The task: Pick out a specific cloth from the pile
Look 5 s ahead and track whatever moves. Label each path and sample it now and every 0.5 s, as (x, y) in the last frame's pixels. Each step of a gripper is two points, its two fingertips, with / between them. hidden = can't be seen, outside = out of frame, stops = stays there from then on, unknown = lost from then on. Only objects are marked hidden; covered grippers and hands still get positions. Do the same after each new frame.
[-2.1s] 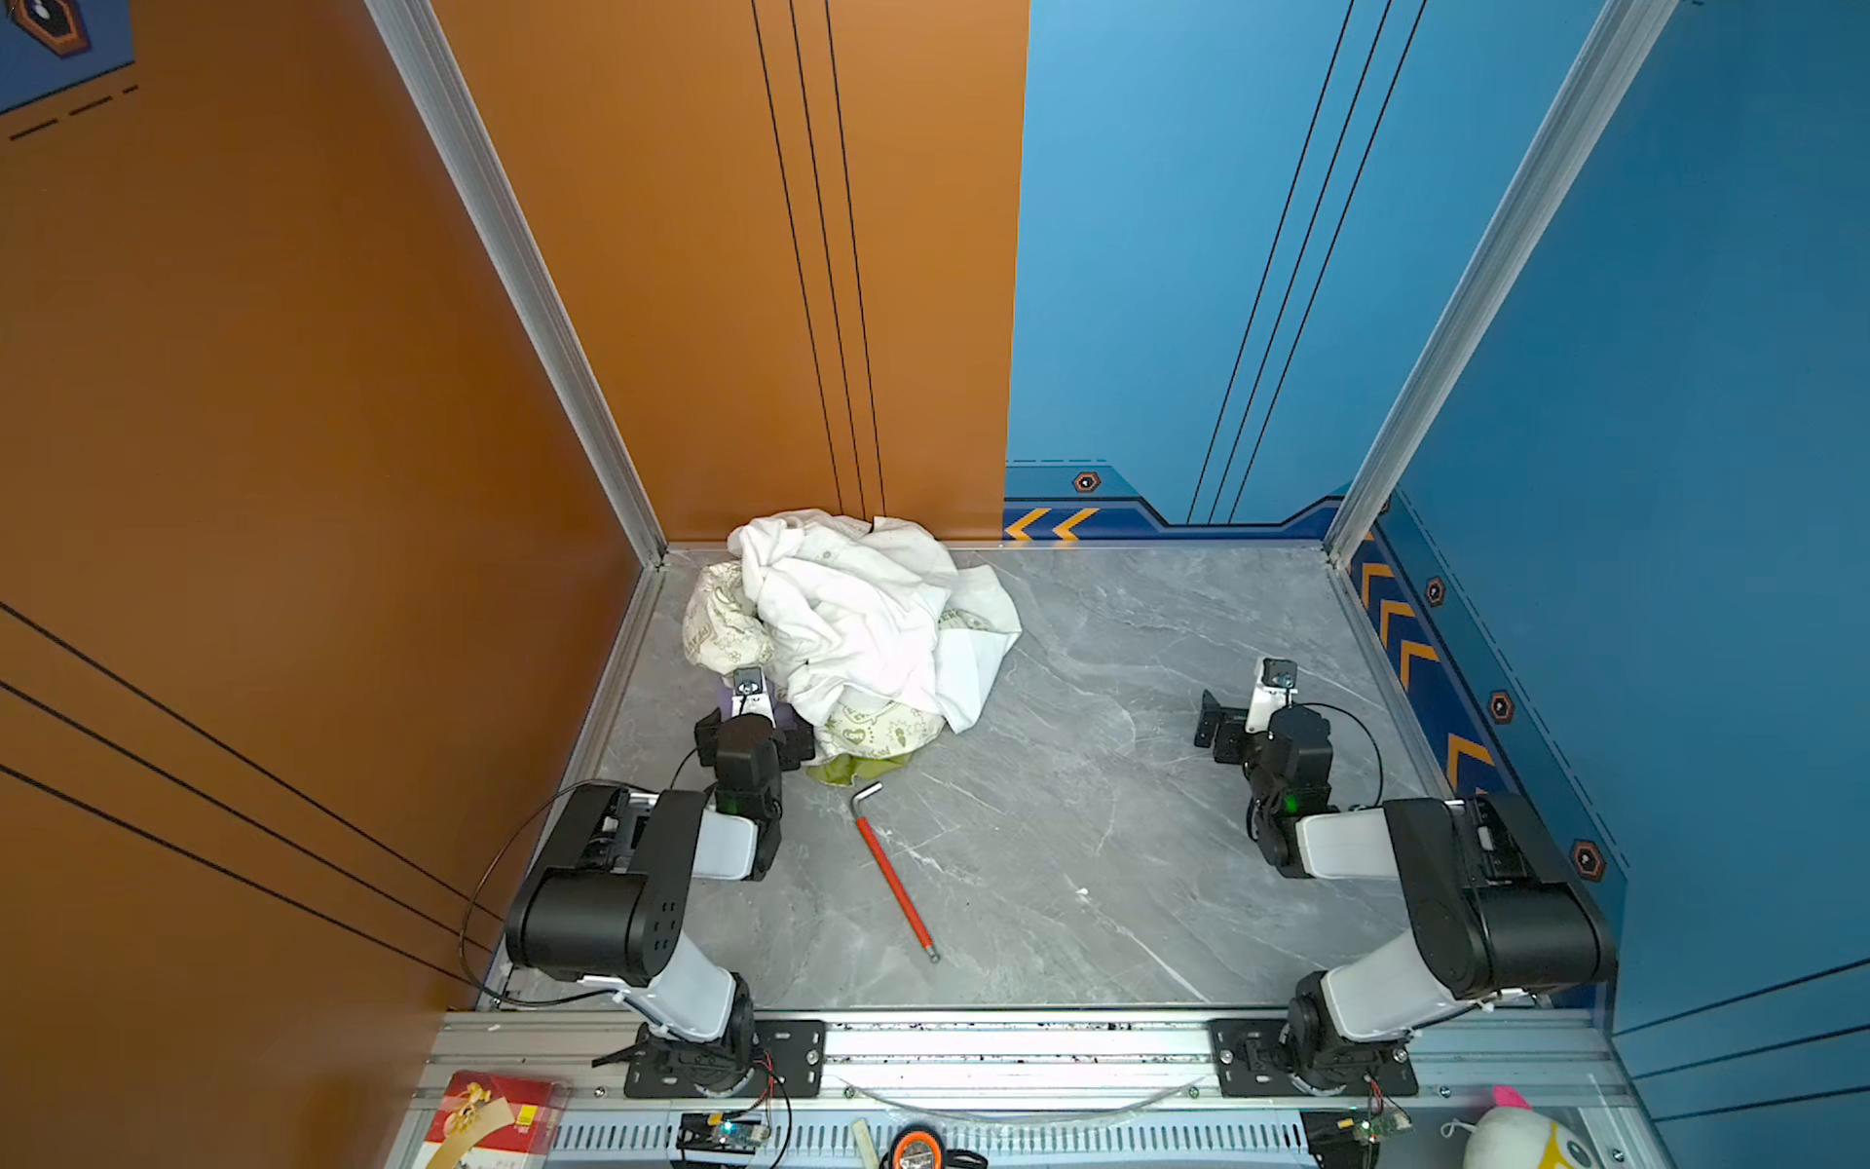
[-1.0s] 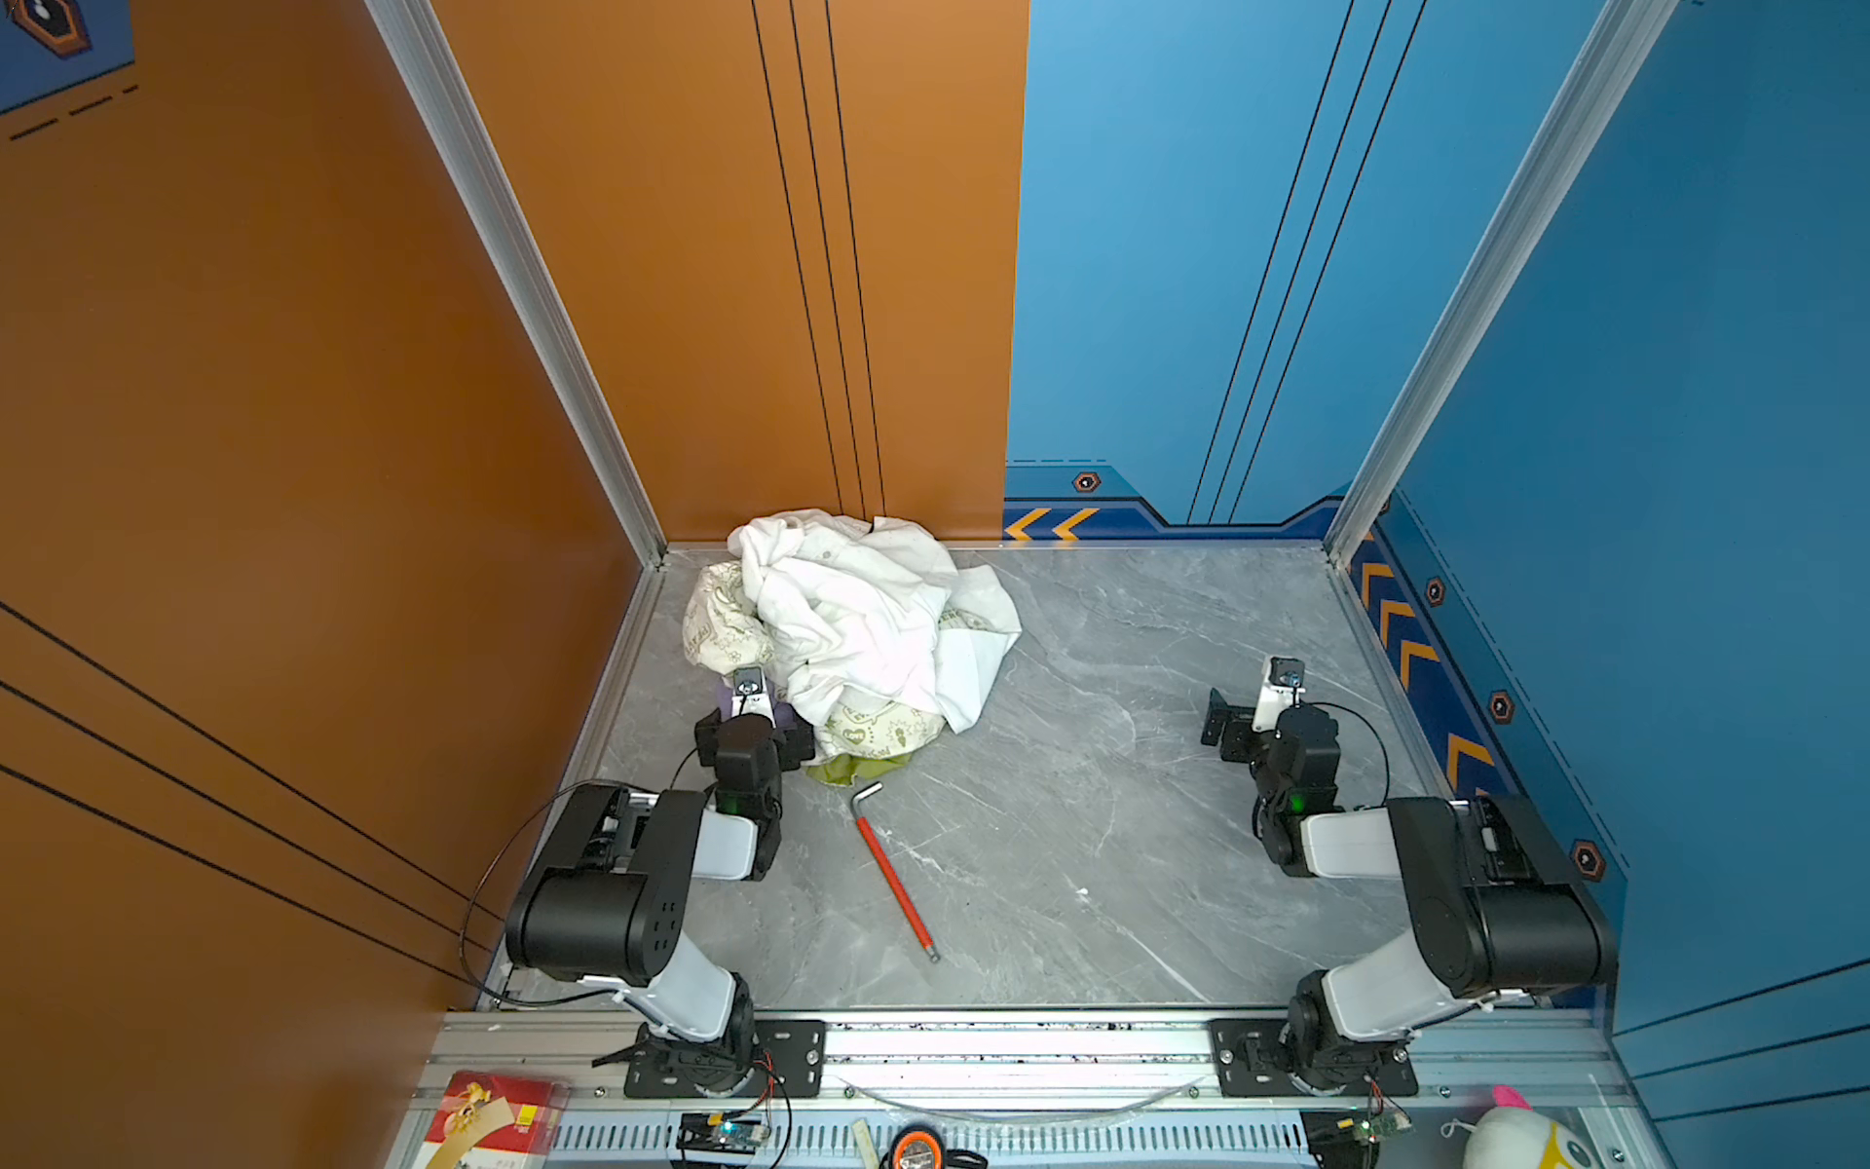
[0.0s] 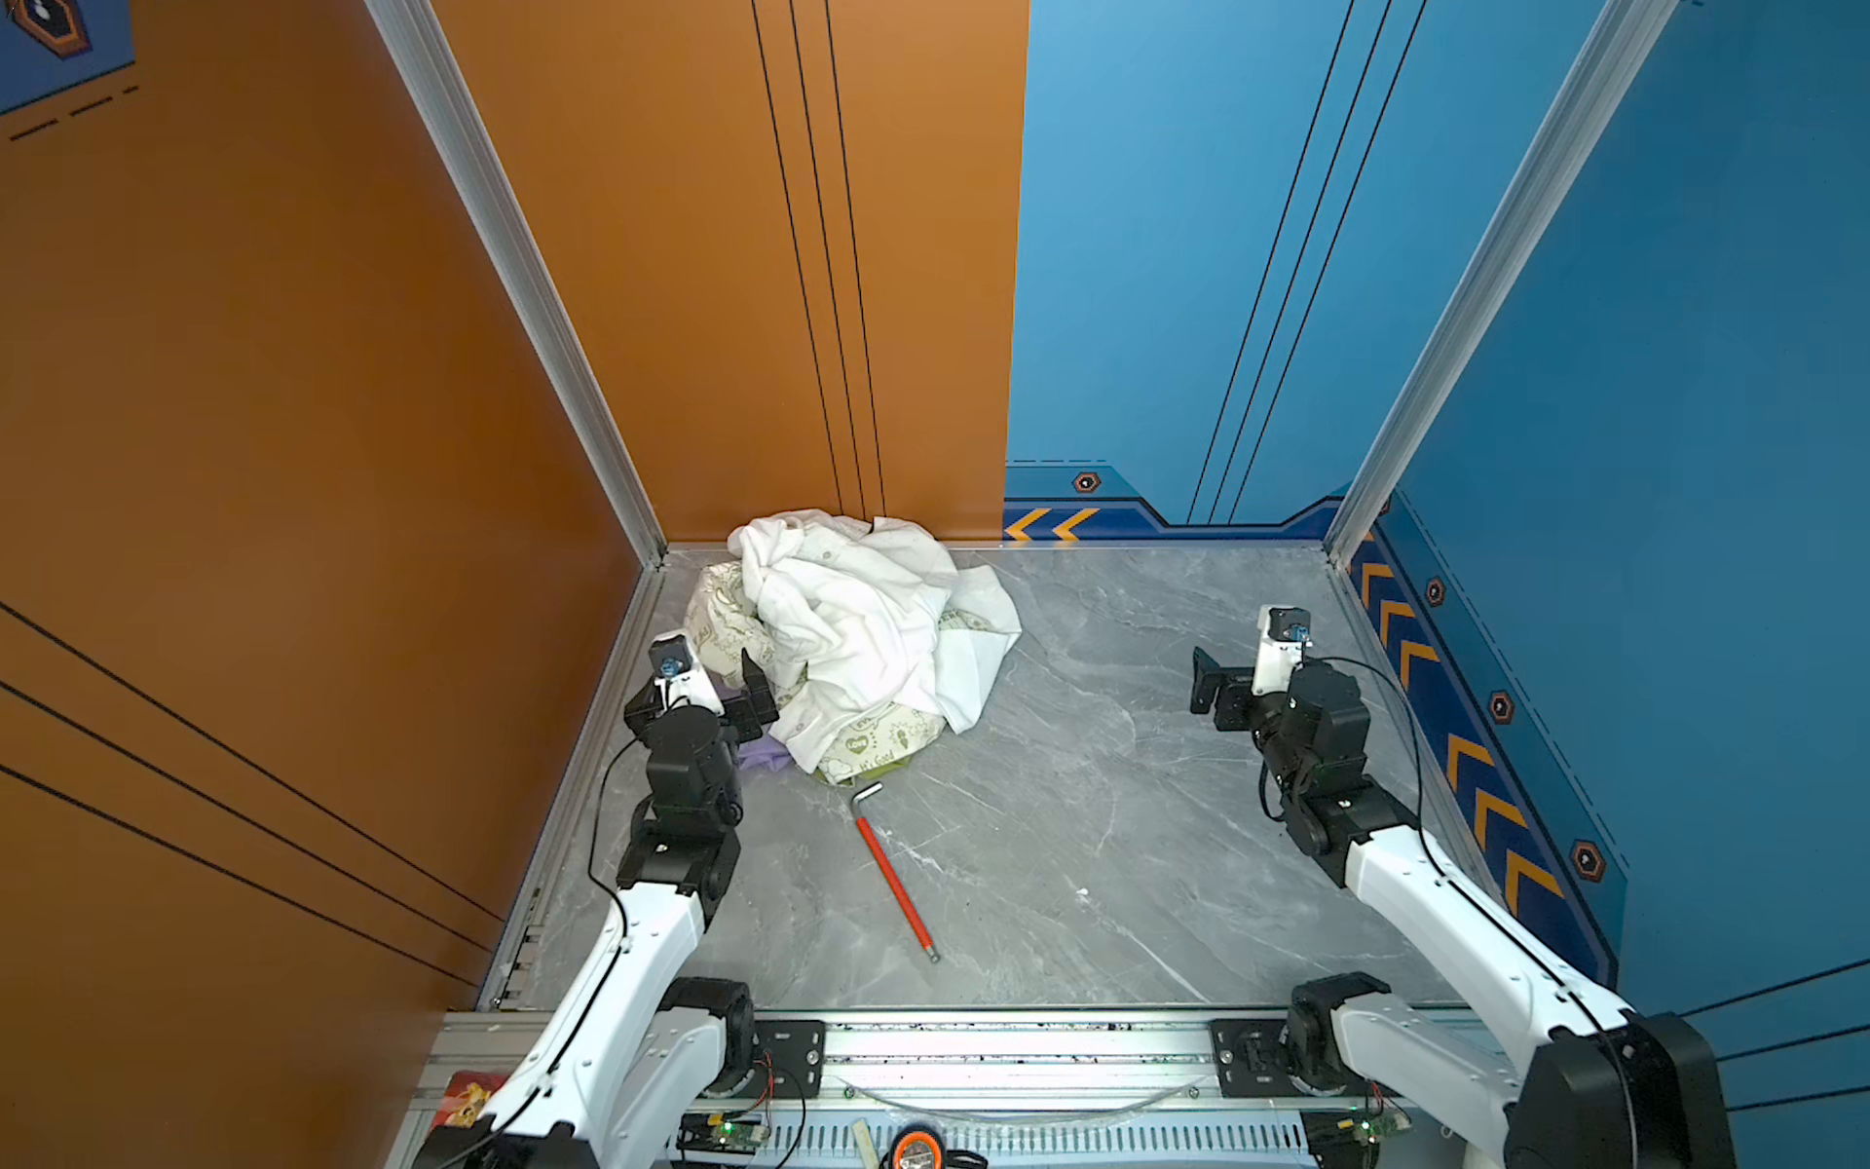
purple cloth: (757, 722) (757, 722) (757, 722) (757, 722) (757, 722) (757, 721) (756, 712) (747, 688) (731, 661) (714, 638) (690, 627)
cream patterned cloth: (728, 620) (728, 620) (728, 620) (728, 620) (728, 620) (728, 620) (728, 619) (728, 587) (721, 557) (715, 542) (711, 580)
robot's left gripper: (662, 676)/(743, 653) (673, 738)/(744, 702) (704, 793)/(749, 746) (729, 791)/(751, 744) (748, 767)/(756, 735) (754, 736)/(754, 735) (741, 695)/(741, 695) (727, 647)/(727, 646) (706, 605)/(706, 604) (670, 546)/(670, 546) (642, 495)/(643, 495)
robot's right gripper: (1197, 651)/(1277, 650) (1113, 697)/(1188, 672) (1111, 728)/(1184, 701) (1118, 740)/(1191, 712) (1128, 754)/(1202, 729) stops

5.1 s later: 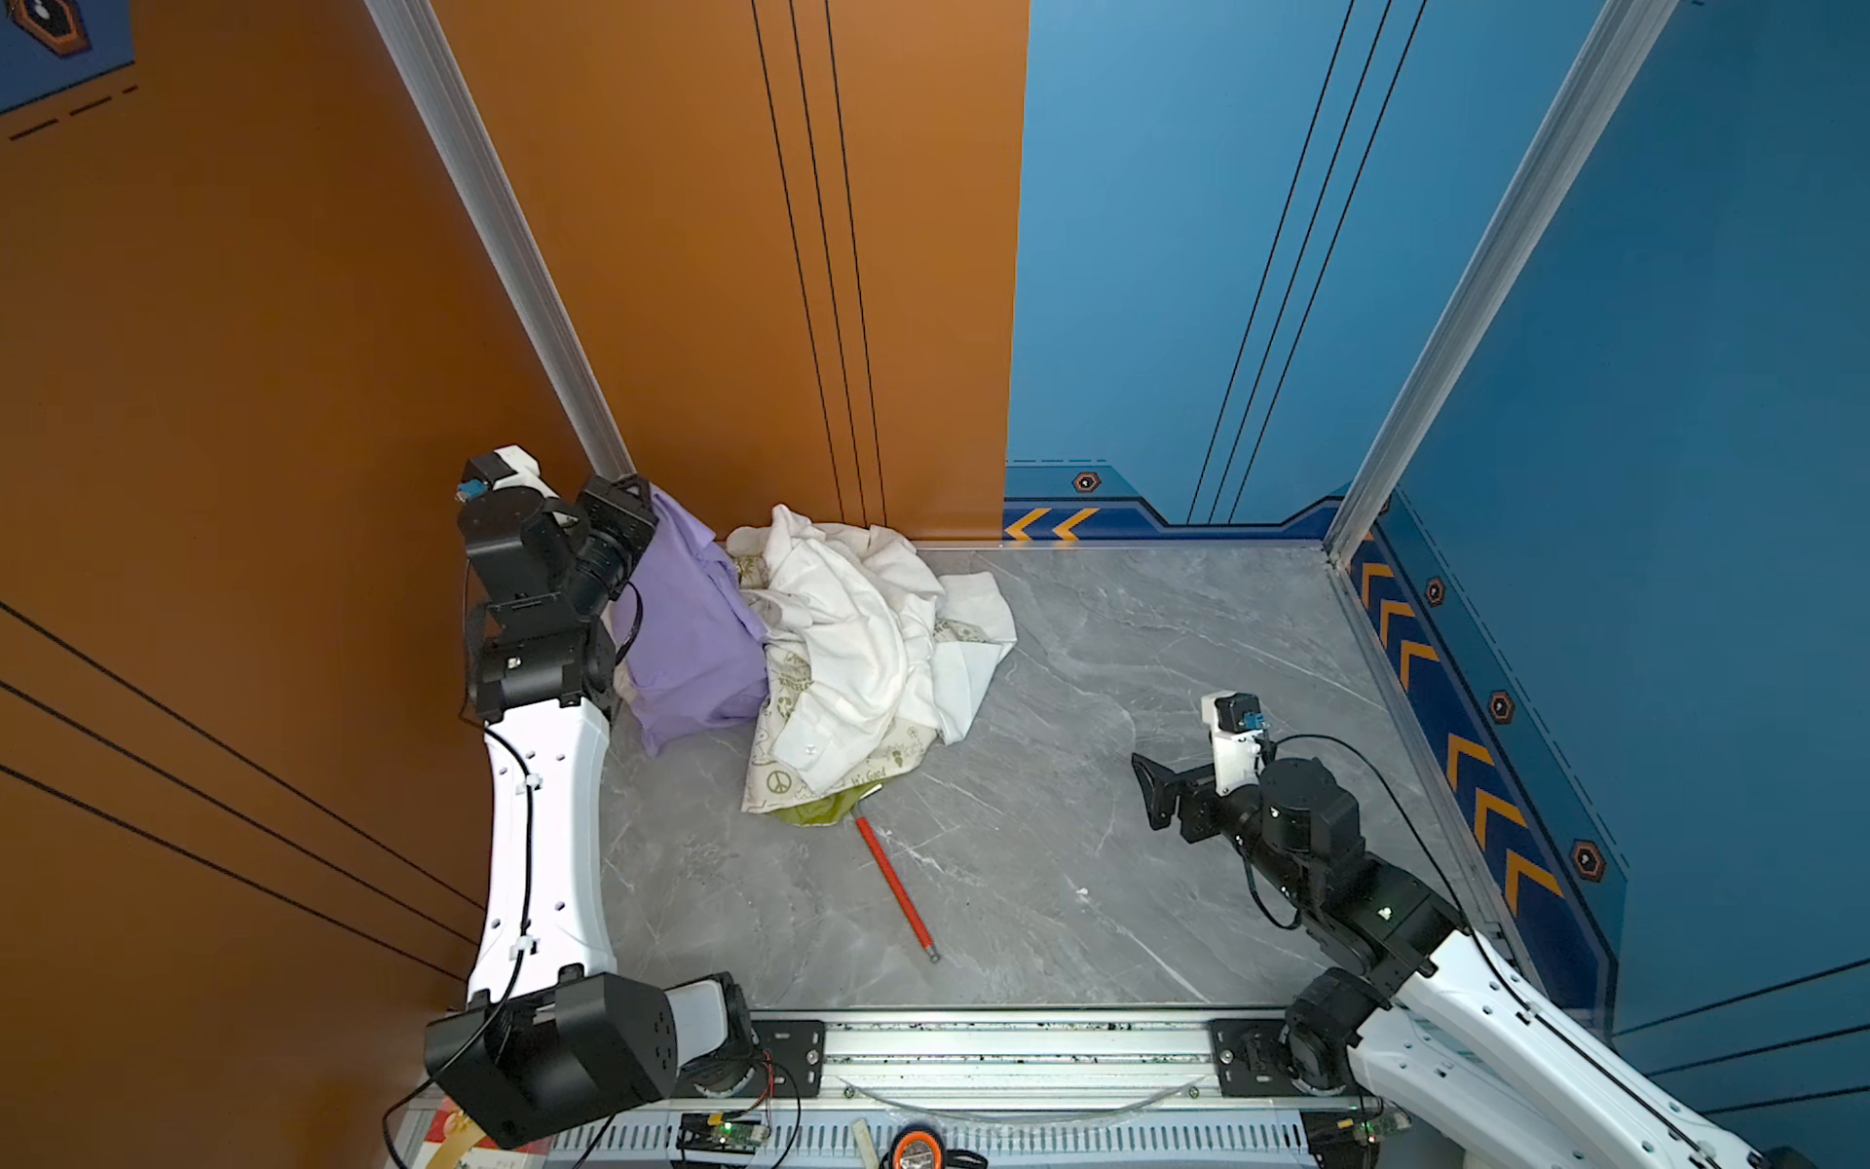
purple cloth: (687, 625) (716, 603) (904, 644) (937, 701) (944, 704) (944, 704) (944, 704) (943, 703) (943, 701) (951, 707) (961, 722)
cream patterned cloth: (710, 584) (666, 622) stops
robot's left gripper: (637, 482)/(637, 481) (705, 399)/(706, 398) (1020, 540)/(1021, 540) (963, 695)/(1030, 712) (814, 700)/(878, 677) (753, 680)/(782, 633) (763, 674)/(779, 637) (774, 643)/(776, 640) (802, 573)/(802, 573) (952, 613)/(952, 613) (1014, 673)/(1014, 674)
robot's right gripper: (1134, 759)/(1208, 738) (1132, 760)/(1206, 739) (1140, 755)/(1215, 736) (1184, 735)/(1268, 727) (1151, 740)/(1229, 728) (1153, 744)/(1230, 732) (1158, 745)/(1236, 734) (1162, 744)/(1240, 736) (1158, 745)/(1235, 736) (1085, 748)/(1149, 723) (1014, 753)/(1065, 718)

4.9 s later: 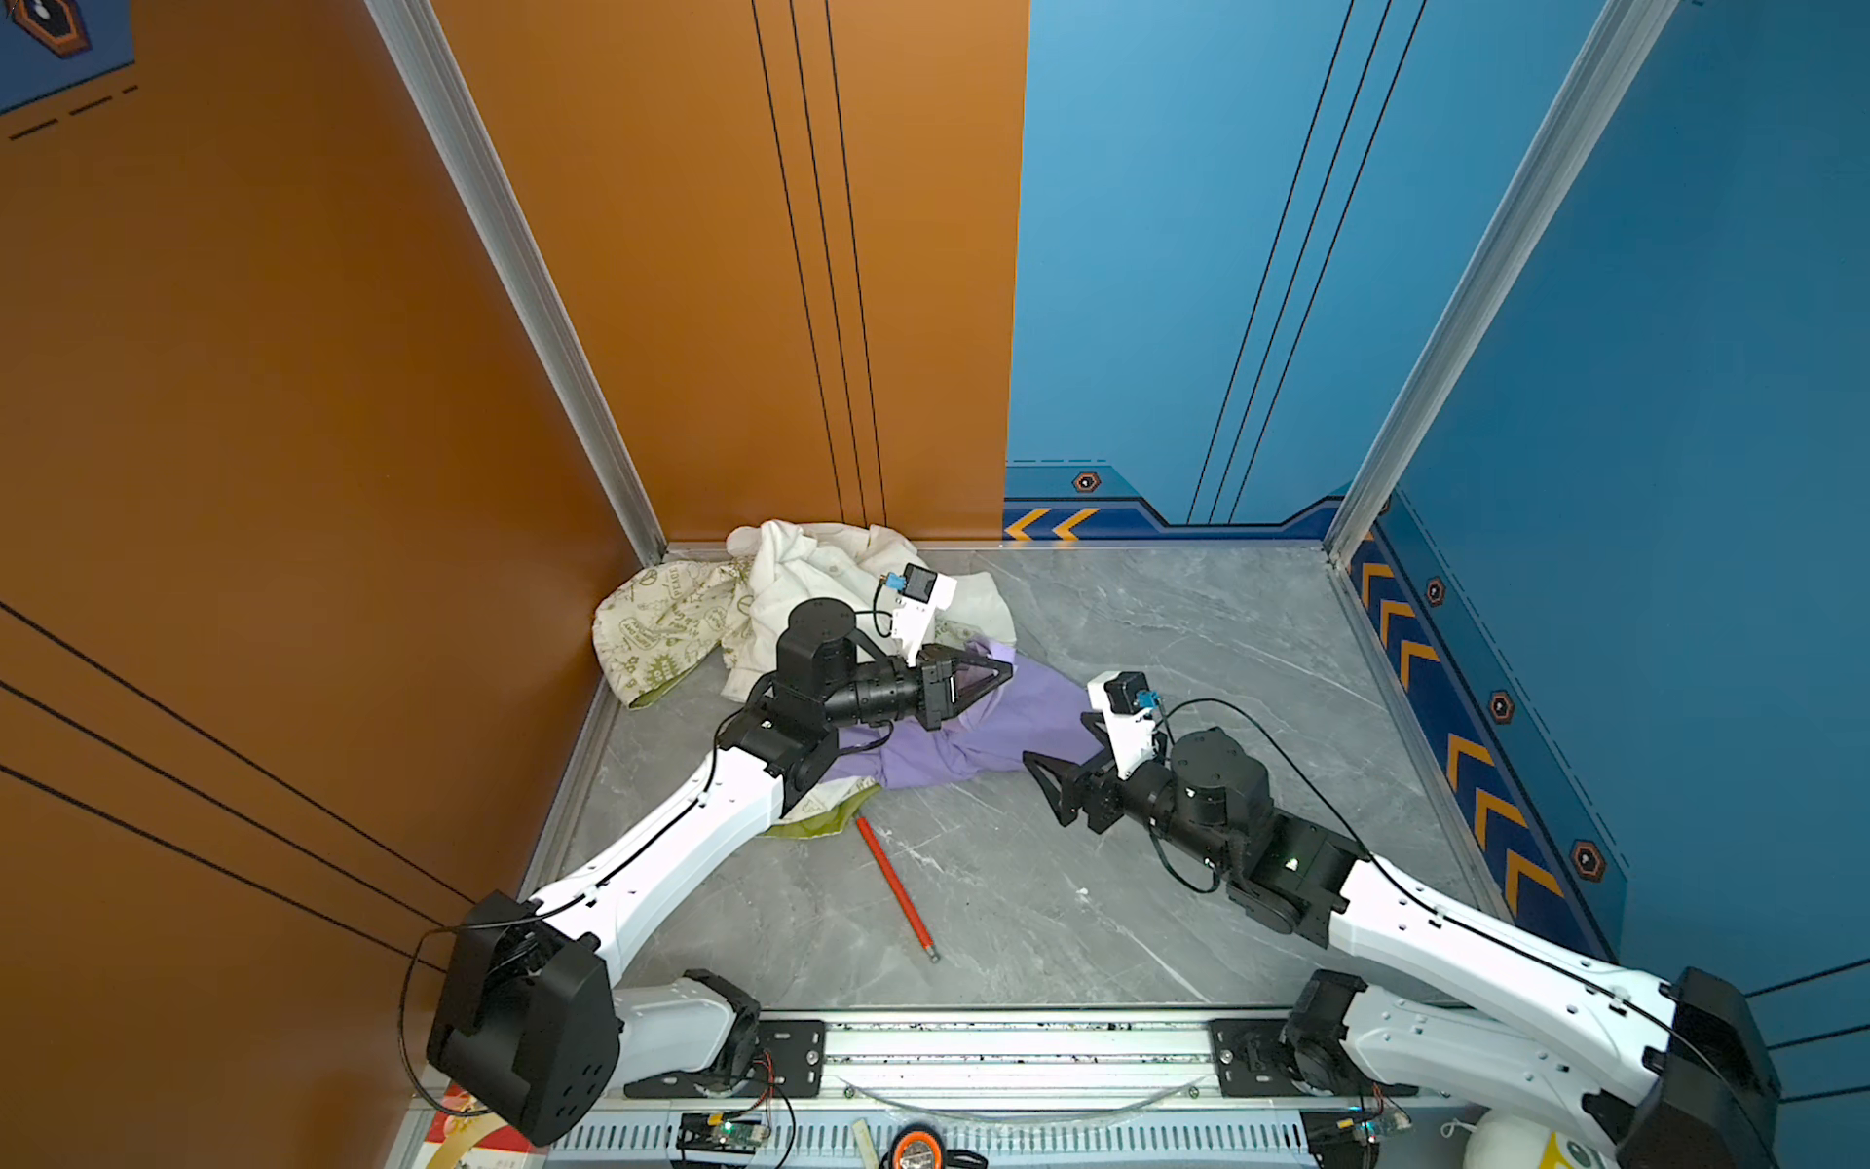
purple cloth: (961, 722) (961, 722) (969, 717) (1017, 695) (1137, 645) (1217, 560) (1248, 511) (1300, 520) (1278, 565) (1235, 621) (1235, 649)
robot's left gripper: (1009, 669)/(1009, 670) (1024, 681)/(1024, 681) (997, 679)/(1012, 692) (900, 671)/(947, 699) (874, 702)/(928, 736) (858, 713)/(915, 746) (849, 721)/(908, 753) stops
robot's right gripper: (1026, 756)/(1081, 720) (986, 711)/(1015, 694) (1001, 695)/(1004, 693) (1125, 636)/(1127, 636) (1278, 492)/(1281, 493) (1256, 339)/(1259, 340) (1332, 298)/(1335, 299) (1428, 289)/(1432, 290) (1355, 334)/(1359, 335) (1261, 527)/(1264, 527) (1286, 626)/(1315, 630)

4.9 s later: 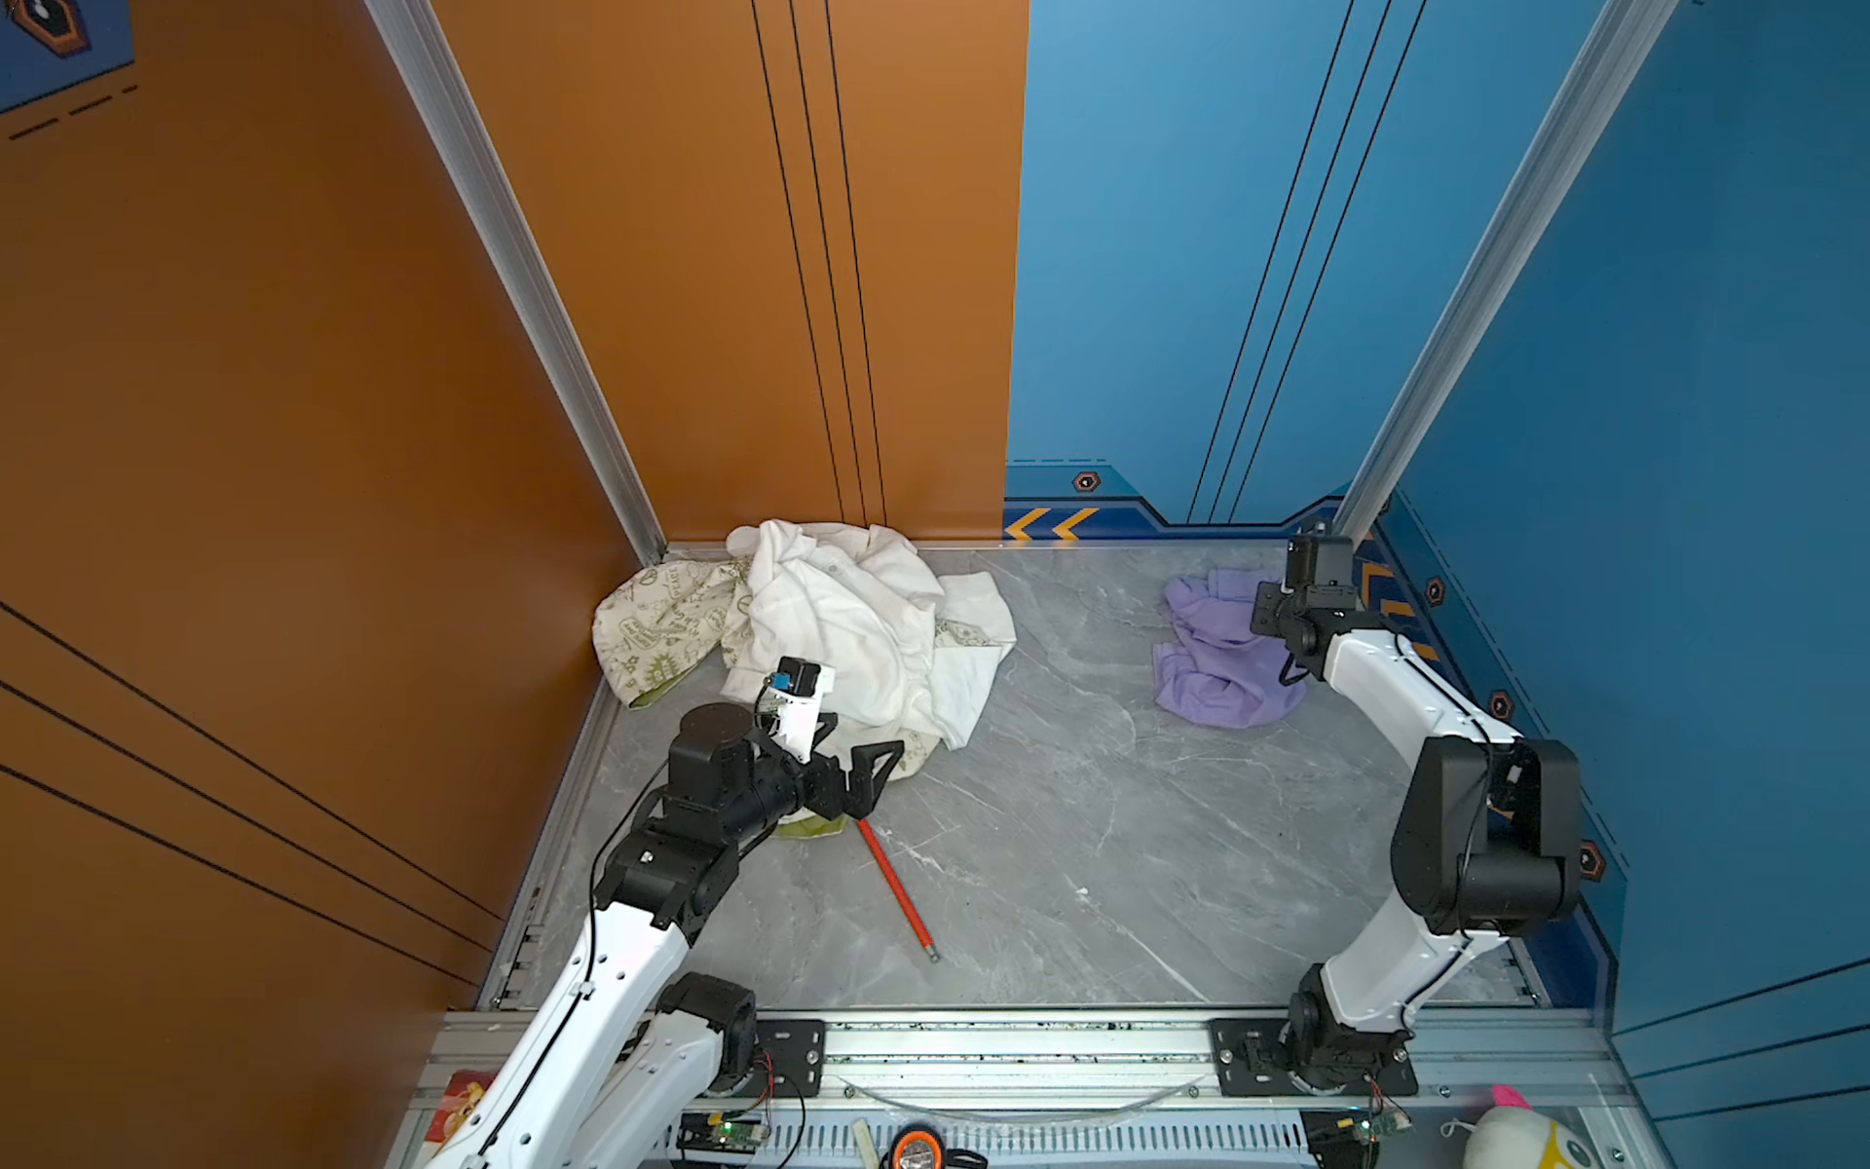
robot's left gripper: (841, 718)/(902, 745) (839, 721)/(900, 747) (837, 714)/(898, 740) (835, 722)/(896, 747) (830, 720)/(893, 744) (771, 707)/(846, 713) (701, 717)/(776, 701) (691, 729)/(763, 708) (700, 722)/(771, 705) (721, 700)/(791, 690) (721, 703)/(791, 694)
robot's right gripper: (1289, 603)/(1293, 603) (1320, 625)/(1403, 652) (1213, 583)/(1287, 593) (1203, 685)/(1270, 682) (1229, 684)/(1296, 681) (1224, 646)/(1297, 650) (1238, 631)/(1313, 642) (1228, 700)/(1299, 712) (1217, 698)/(1285, 704) (1198, 700)/(1266, 702) (1201, 700)/(1270, 703)

